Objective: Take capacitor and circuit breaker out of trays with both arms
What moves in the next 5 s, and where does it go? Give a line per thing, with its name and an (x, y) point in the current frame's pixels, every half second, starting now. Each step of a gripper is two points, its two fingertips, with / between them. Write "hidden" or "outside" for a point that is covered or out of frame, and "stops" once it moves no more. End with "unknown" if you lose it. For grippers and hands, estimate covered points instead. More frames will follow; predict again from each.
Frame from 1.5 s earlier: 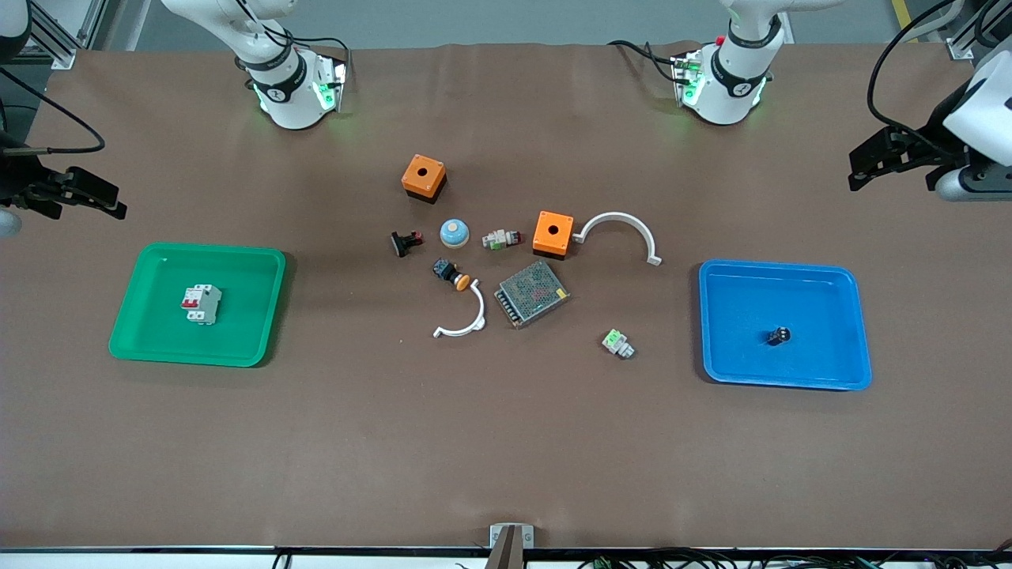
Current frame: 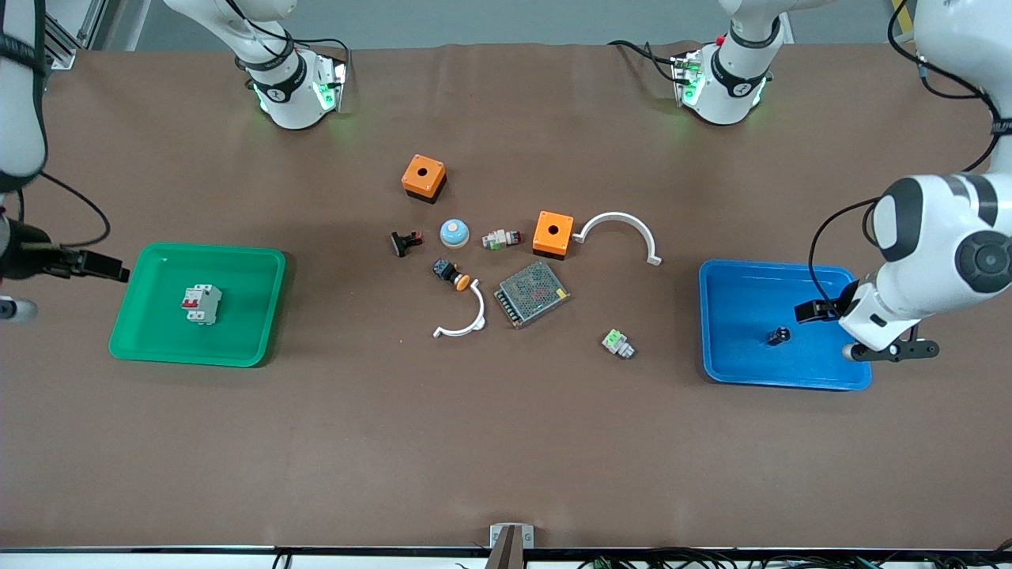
white and red circuit breaker: (201, 303) (201, 303) (201, 303) (201, 304) (210, 308) (244, 312) (348, 314) (392, 309) (425, 303) stops
small black capacitor: (778, 335) (778, 335) (778, 335) (778, 335) (778, 335) (770, 331) (741, 316) (681, 303) (621, 291) stops
robot's left gripper: (800, 320)/(848, 316) (771, 331)/(811, 327) (762, 343)/(794, 340) (763, 343)/(790, 340) (764, 340)/(785, 337) (764, 338)/(778, 337) (738, 318)/(753, 315) (669, 295)/(684, 290) (624, 287)/(637, 280) (607, 289)/(622, 280) (605, 307)/(640, 285)
robot's right gripper: (72, 273)/(125, 277) (115, 304)/(161, 309) (169, 307)/(210, 310) (183, 303)/(216, 304) (197, 302)/(214, 302) (245, 305)/(263, 305) (348, 305)/(366, 308) (400, 304)/(417, 306) (421, 297)/(438, 299) (418, 298)/(437, 301) (374, 309)/(417, 317)

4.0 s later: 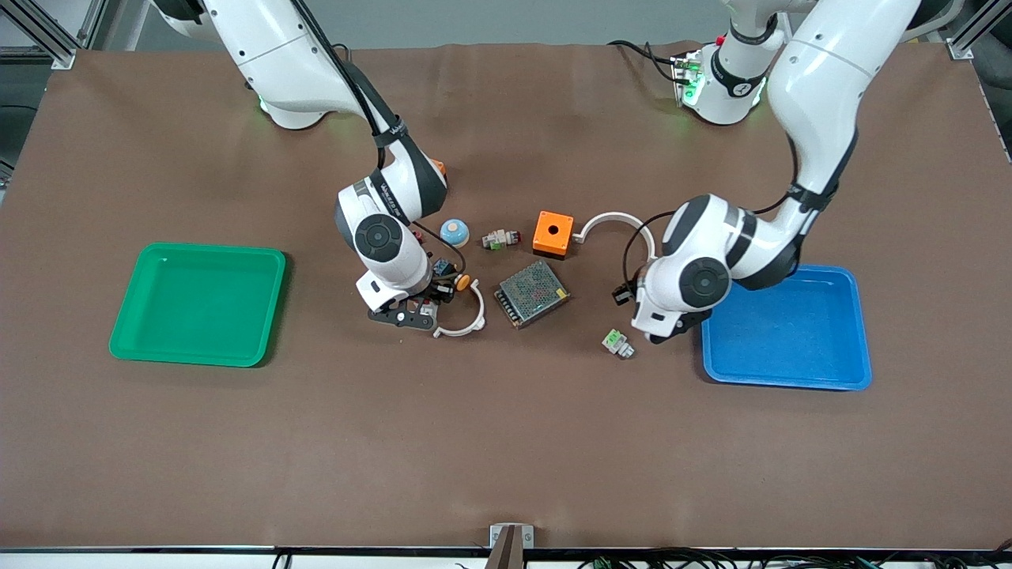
robot's left gripper: (626, 287)/(639, 280) (607, 288)/(621, 280) (604, 305)/(638, 284) (651, 315)/(691, 290) (733, 318)/(787, 305) (778, 311)/(838, 297) (857, 266)/(928, 260) (856, 209)/(926, 206) (846, 161)/(915, 158) stops
robot's right gripper: (421, 297)/(438, 300) (419, 298)/(437, 301) (378, 308)/(421, 316) (253, 323)/(302, 325) (125, 305)/(178, 305) (72, 293)/(129, 296) (90, 292)/(148, 291) (83, 266)/(142, 265) (87, 236)/(144, 236) (72, 214)/(131, 214) (66, 211)/(126, 210)

